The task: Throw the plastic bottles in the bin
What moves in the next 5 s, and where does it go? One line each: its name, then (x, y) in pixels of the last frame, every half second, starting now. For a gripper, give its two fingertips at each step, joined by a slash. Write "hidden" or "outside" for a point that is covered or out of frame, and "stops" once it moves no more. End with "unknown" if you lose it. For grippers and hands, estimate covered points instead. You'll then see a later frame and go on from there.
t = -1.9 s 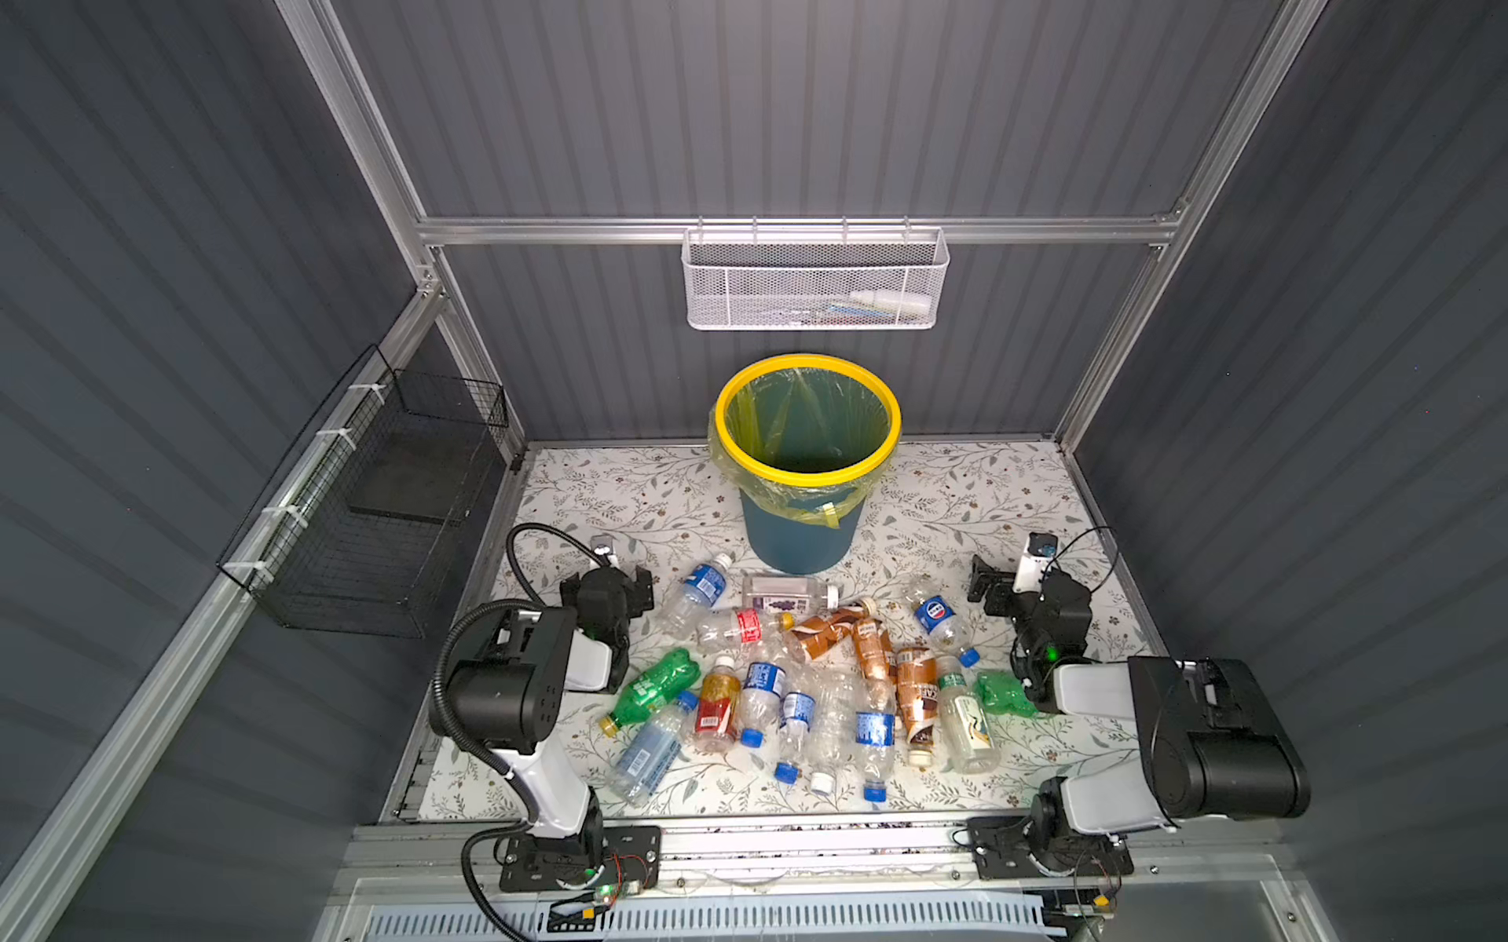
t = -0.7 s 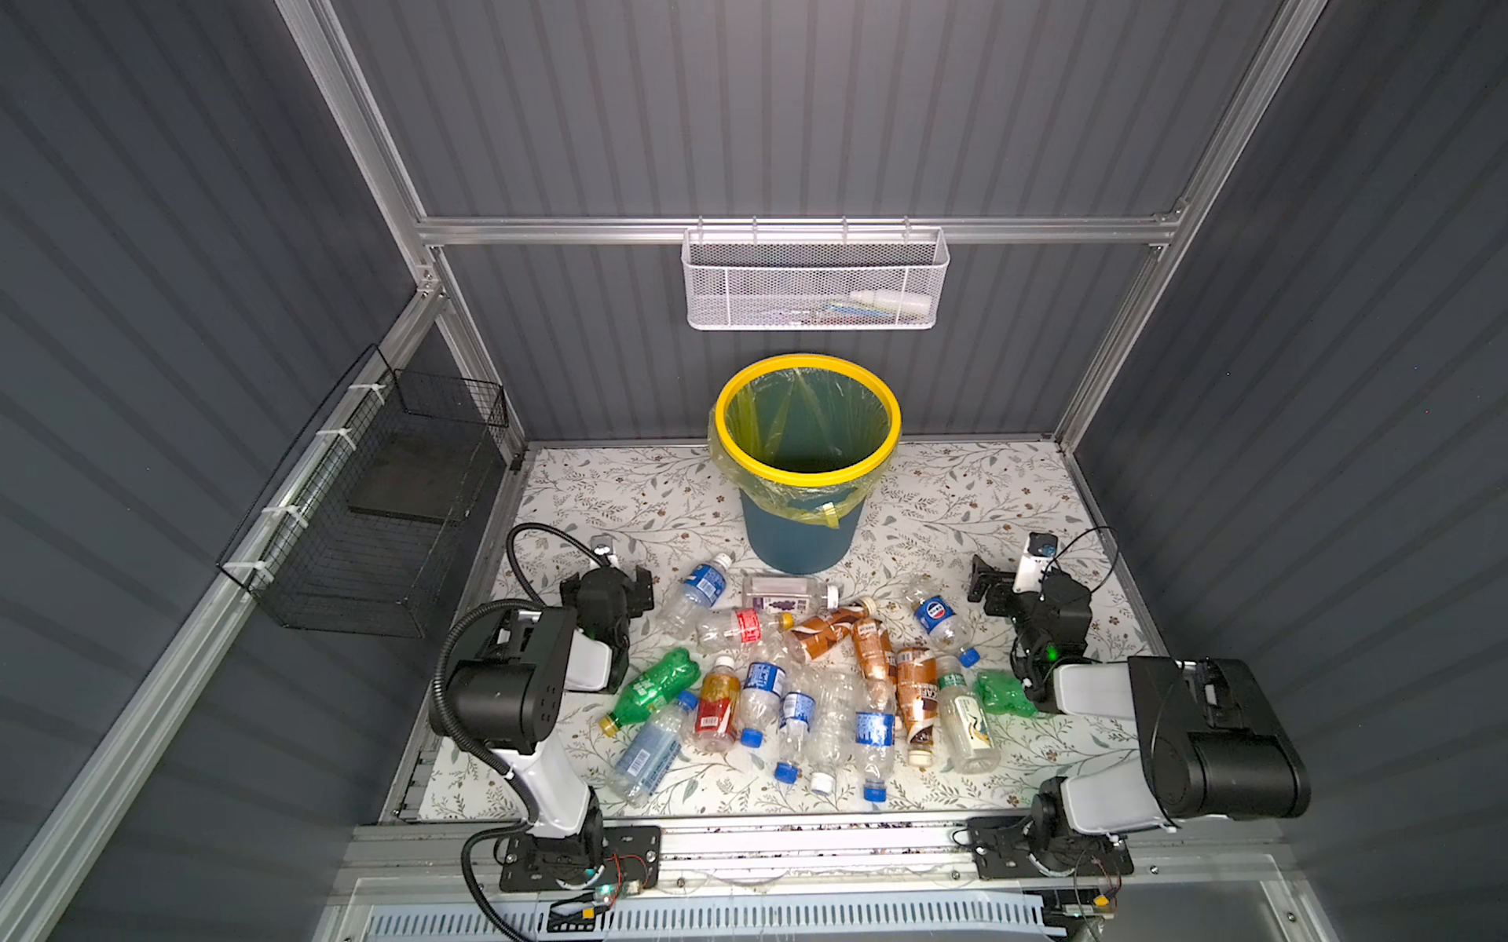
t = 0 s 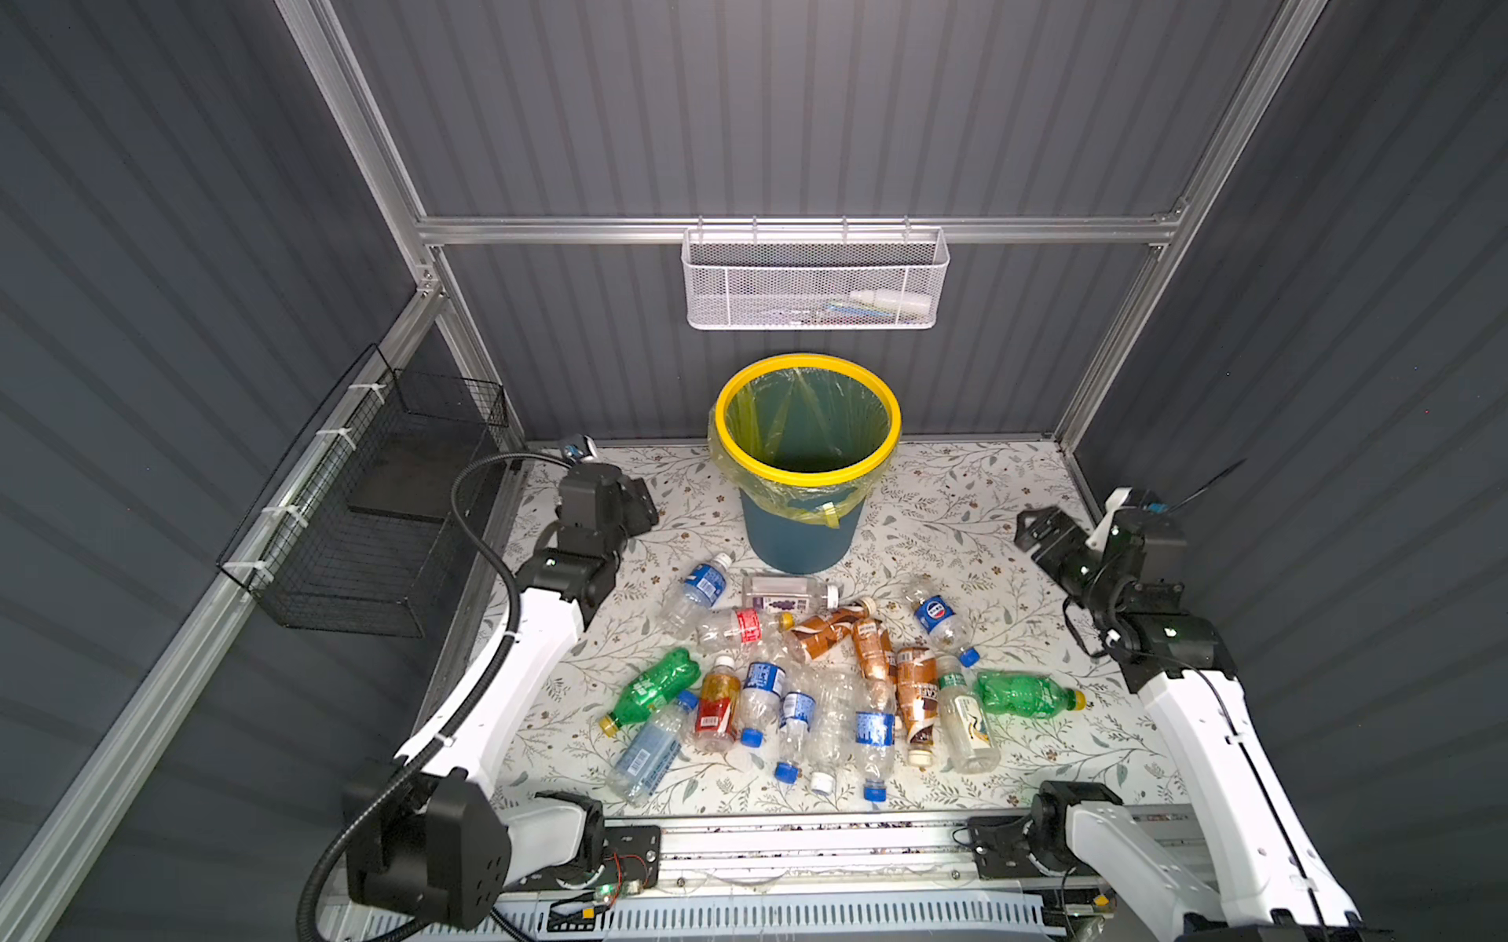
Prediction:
green soda bottle: (1027, 692) (1027, 692) (1027, 692) (1022, 663) (1015, 629) hidden hidden hidden hidden hidden hidden
left gripper: (643, 483)/(657, 516) (650, 549)/(667, 589) (657, 557)/(673, 597) (657, 561)/(674, 601) (657, 565)/(674, 605) (652, 551)/(670, 594) (656, 570)/(674, 612) (672, 626)/(691, 666) (658, 655)/(689, 685) (624, 665)/(667, 675) (613, 666)/(659, 669)
right gripper: (1025, 511)/(1015, 544) (1006, 659)/(1044, 723) (1004, 655)/(1042, 723) (1009, 634)/(1040, 690) (1015, 610)/(1039, 652) (1001, 459)/(1034, 510) (980, 445)/(1019, 496) (951, 575)/(990, 621) (943, 610)/(982, 654) stops

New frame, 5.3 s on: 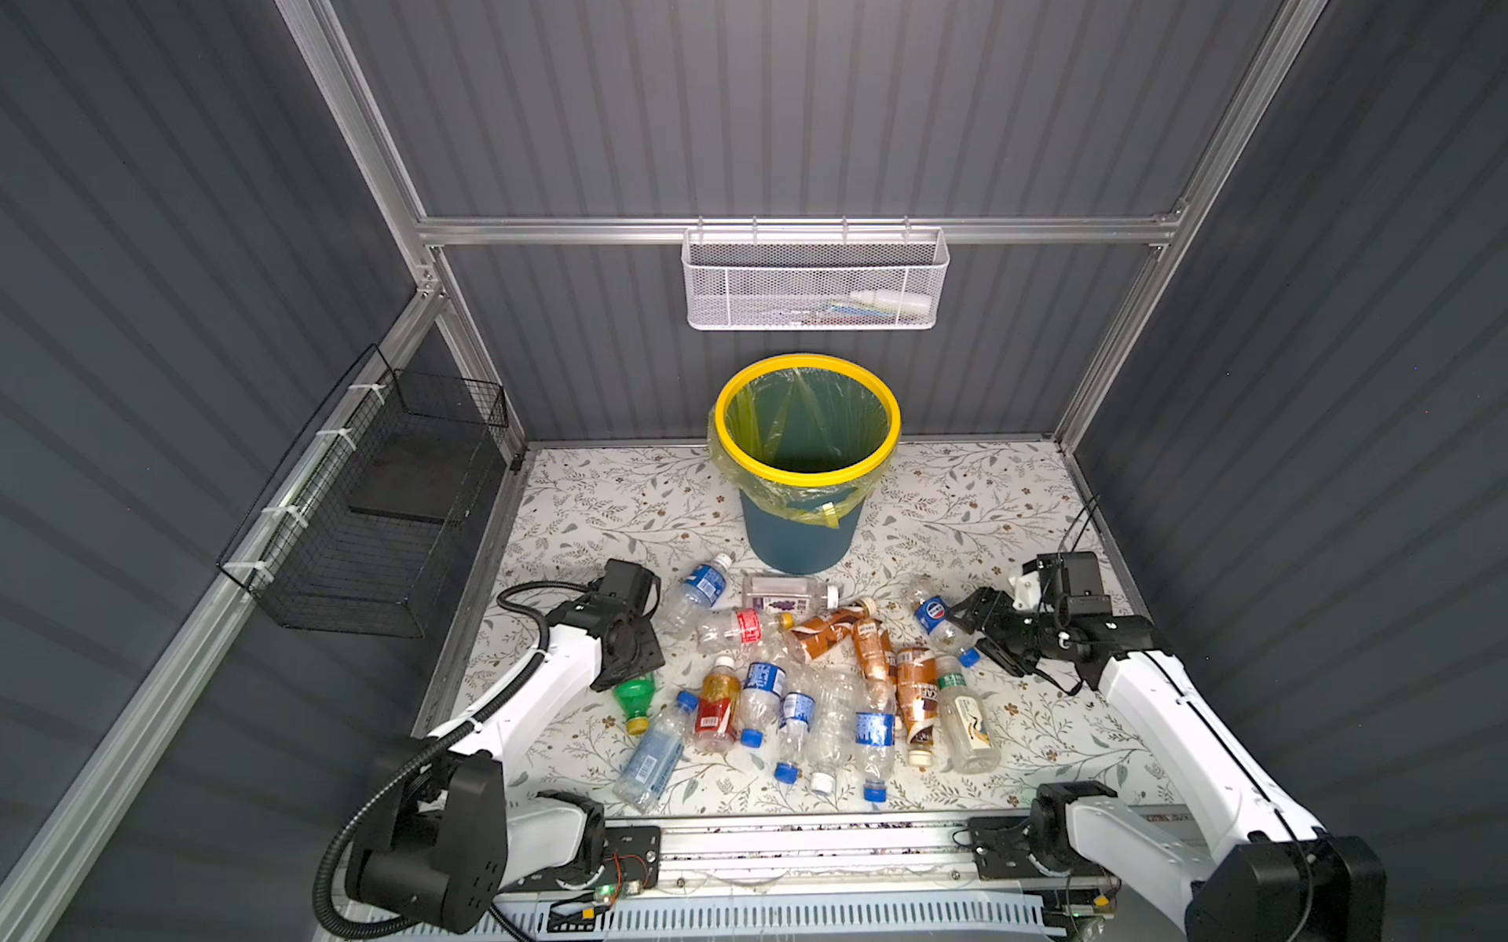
green soda bottle: (632, 678) (680, 503) (803, 452) hidden hidden hidden hidden hidden hidden hidden hidden
clear bottle with blue label: (938, 617) (938, 617) (938, 617) (938, 617) (938, 617) (939, 617) (968, 629) (996, 637) (993, 628) (992, 626) (998, 596)
left gripper: (610, 666)/(657, 666) (665, 459)/(688, 494) (702, 394)/(716, 423) (665, 544)/(684, 579) (669, 558)/(688, 594) stops
right gripper: (947, 612)/(978, 648) (953, 599)/(987, 635) (971, 586)/(1009, 626) (947, 619)/(985, 655) (939, 602)/(974, 640) (932, 580)/(962, 617) (965, 598)/(991, 634) (998, 604)/(1025, 643) (994, 596)/(1027, 635) (988, 604)/(1017, 646) (985, 579)/(1021, 617)

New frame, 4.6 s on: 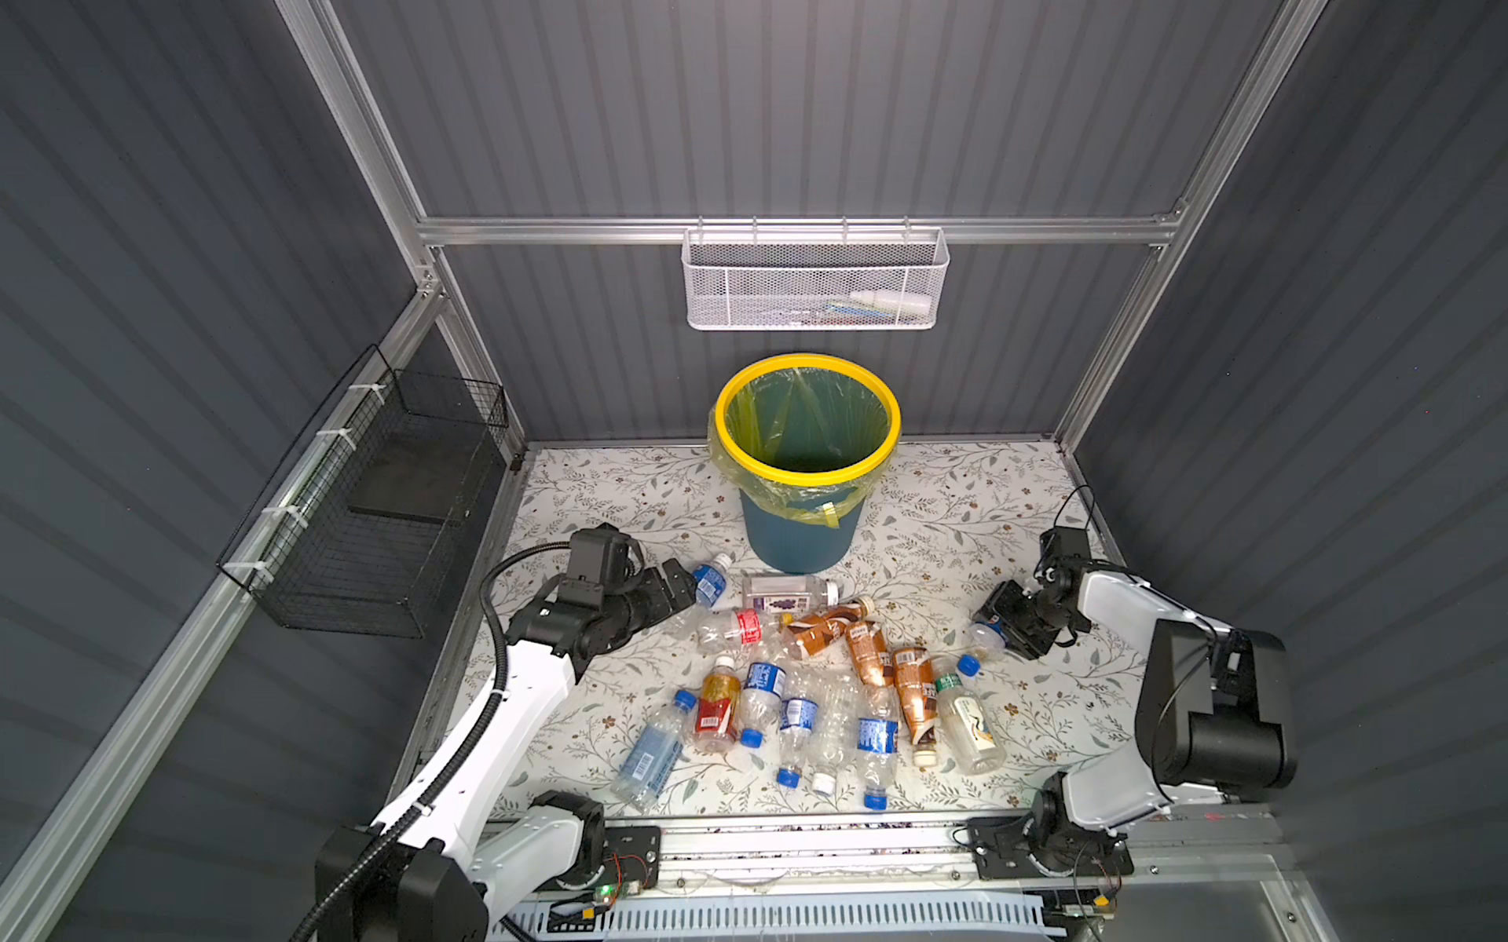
clear bottle with blue label: (992, 626) (999, 589) (903, 466) hidden hidden hidden hidden hidden hidden hidden hidden
clear bottle with pale label: (966, 721) (966, 721) (966, 721) (966, 721) (966, 721) (965, 721) (976, 711) (1003, 690) (994, 652) (895, 544) (796, 436)
left gripper: (676, 560)/(695, 596) (676, 560)/(695, 596) (675, 544)/(697, 579) (675, 540)/(699, 575) (678, 547)/(700, 584) (680, 552)/(701, 589) (681, 553)/(702, 589) (682, 554)/(703, 589) (683, 554)/(705, 586) (682, 545)/(706, 577) (681, 537)/(707, 568)
right gripper: (987, 605)/(1015, 648) (985, 572)/(1023, 610) (941, 448)/(969, 496) (926, 447)/(961, 489) (934, 577)/(981, 610) (940, 677)/(990, 708) (959, 694)/(1001, 728) (991, 666)/(1024, 708) (994, 624)/(1031, 669) (958, 498)/(998, 544) (921, 372)/(966, 419)

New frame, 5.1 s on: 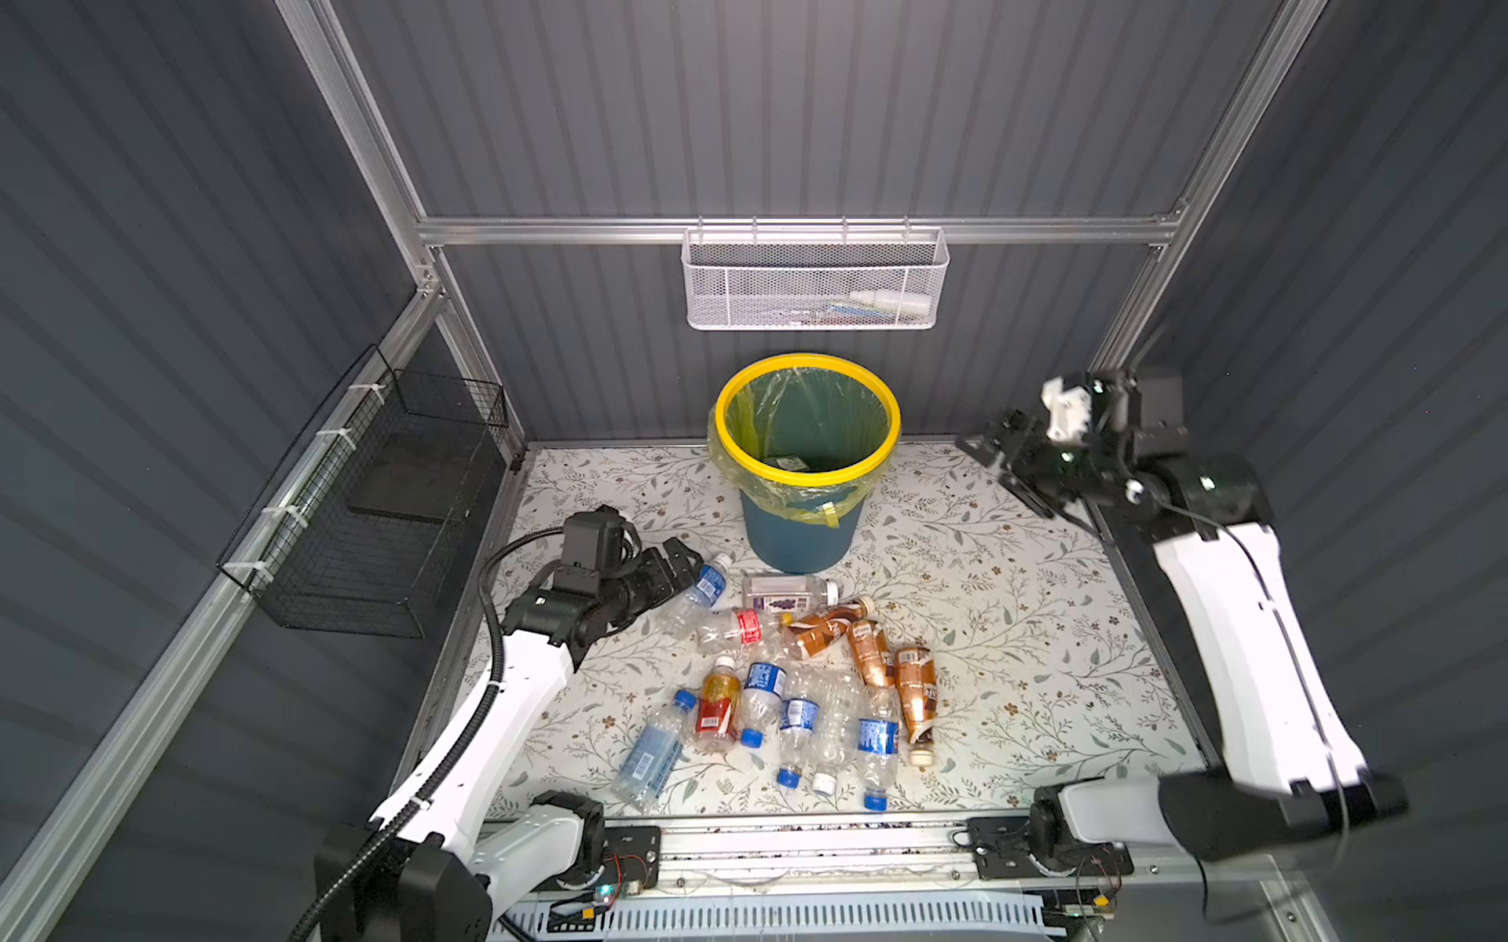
brown coffee bottle: (917, 699) (917, 699) (917, 699) (927, 697) (971, 693) (983, 614) (890, 348) (820, 469) stops
brown coffee bottle: (870, 657) (870, 657) (870, 657) (874, 657) (874, 657) (874, 657) (874, 657) (874, 657) (874, 657) (876, 653) (909, 654)
left gripper: (676, 539)/(702, 572) (676, 569)/(697, 604) stops
right gripper: (957, 443)/(1004, 485) (925, 593)/(970, 630) (904, 657)/(945, 694) (917, 668)/(953, 701) (968, 665)/(1001, 704) (982, 585)/(1016, 626) (917, 309)/(955, 360) (980, 521)/(1031, 569) (901, 666)/(949, 701) (860, 706)/(907, 733) (880, 699)/(921, 729)

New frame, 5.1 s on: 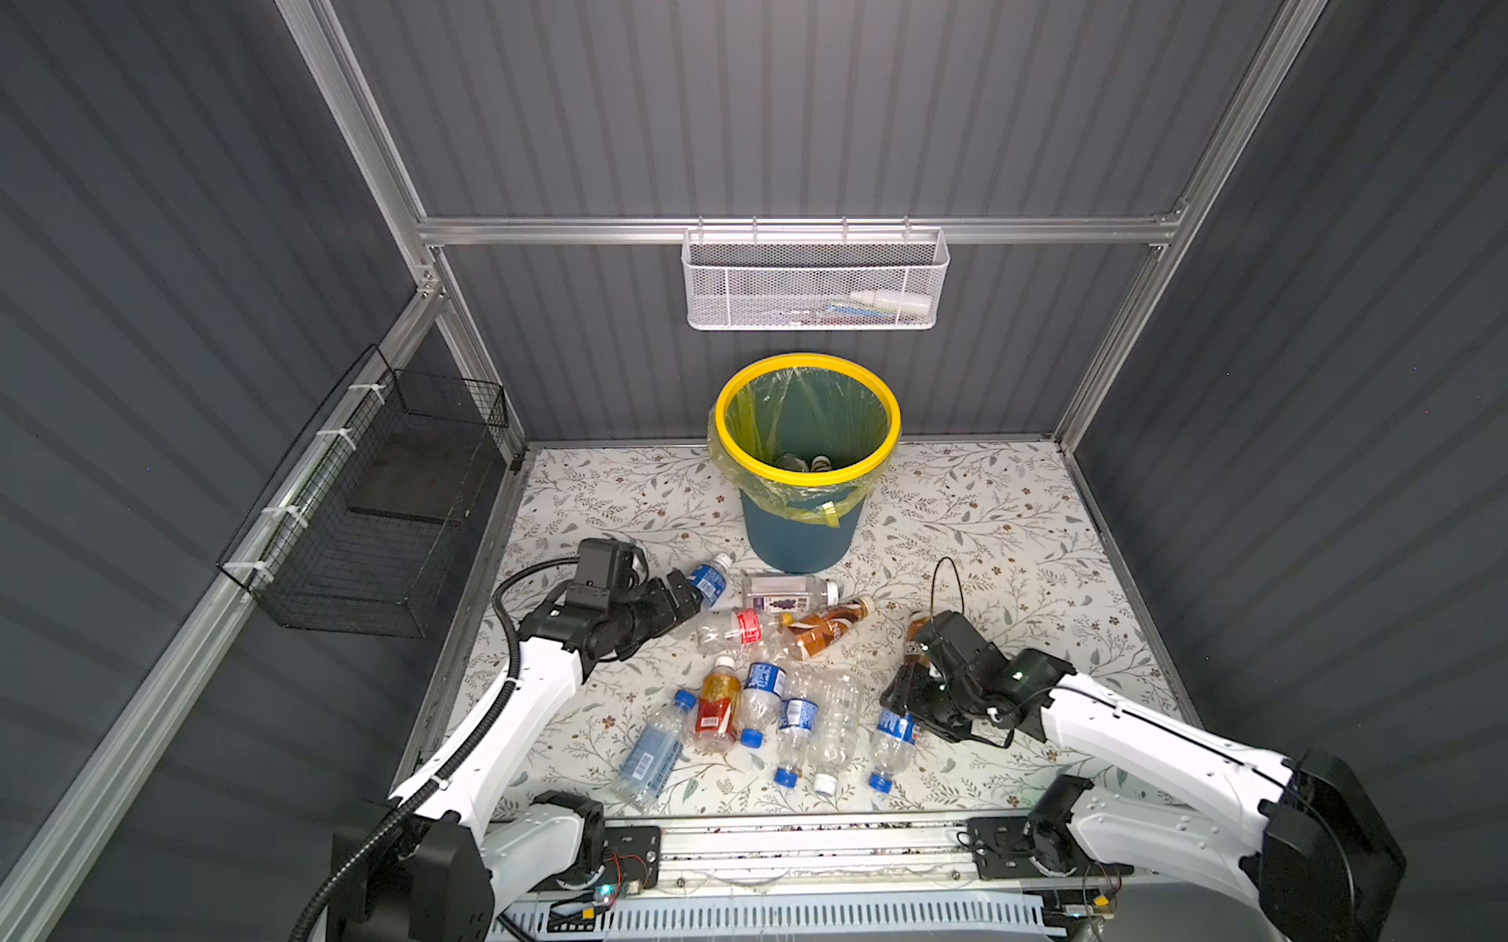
clear bottle with blue label: (895, 732) (952, 695) (961, 683) (953, 612) (875, 380) (796, 442) (784, 455) stops
light blue bottle: (653, 751) (653, 751) (653, 751) (653, 751) (653, 751) (653, 751) (653, 751) (653, 751) (652, 748) (651, 740) (703, 626)
brown coffee bottle: (914, 655) (961, 657) stops
left gripper: (681, 570)/(702, 605) (681, 570)/(702, 605) (681, 571)/(702, 607) (681, 569)/(702, 604) (680, 558)/(701, 594) (675, 572)/(694, 607) (671, 620)/(695, 650) (668, 677)/(699, 701) (659, 713)/(696, 732) (639, 724)/(682, 731) (660, 591)/(700, 602)
right gripper: (884, 697)/(924, 728) (952, 666)/(985, 702) (961, 652)/(994, 689) (956, 577)/(991, 617) (915, 362)/(955, 410) (952, 545)/(996, 588) (955, 598)/(999, 640) (949, 618)/(992, 661) stops

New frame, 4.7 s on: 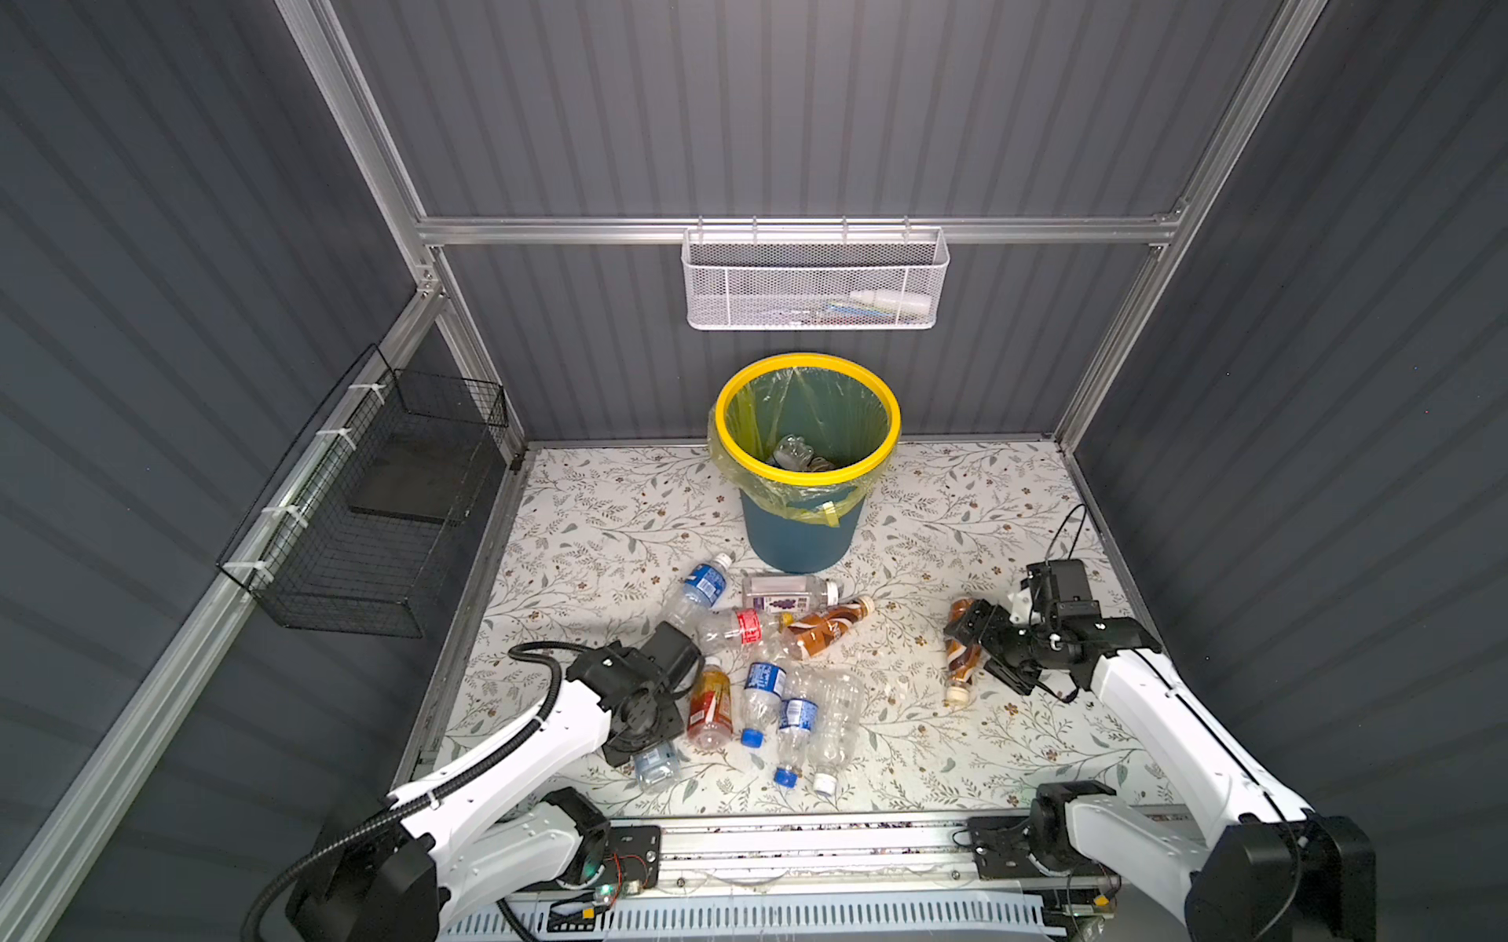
light blue bottle: (650, 737) (738, 551) (811, 409) (818, 429) stops
brown coffee bottle: (964, 645) (964, 645) (964, 645) (964, 645) (964, 644) (970, 639) (986, 624) (927, 474) (838, 414) (799, 459) (799, 459)
left gripper: (632, 728)/(676, 730) (679, 500)/(715, 517) (697, 351)/(728, 382) (650, 481)/(677, 519) (667, 548)/(688, 586) (667, 559)/(687, 597) (667, 562)/(686, 599) (668, 560)/(688, 596) (662, 564)/(684, 599) (656, 573)/(680, 608) (658, 579)/(681, 614)
right gripper: (947, 629)/(987, 669) (959, 622)/(999, 662) (968, 621)/(1009, 662) (965, 632)/(1007, 674) (964, 625)/(997, 665) (969, 616)/(997, 653) (983, 608)/(1014, 646) (954, 448)/(995, 499) (945, 453)/(988, 505) (952, 593)/(991, 634) (906, 642)/(944, 678)

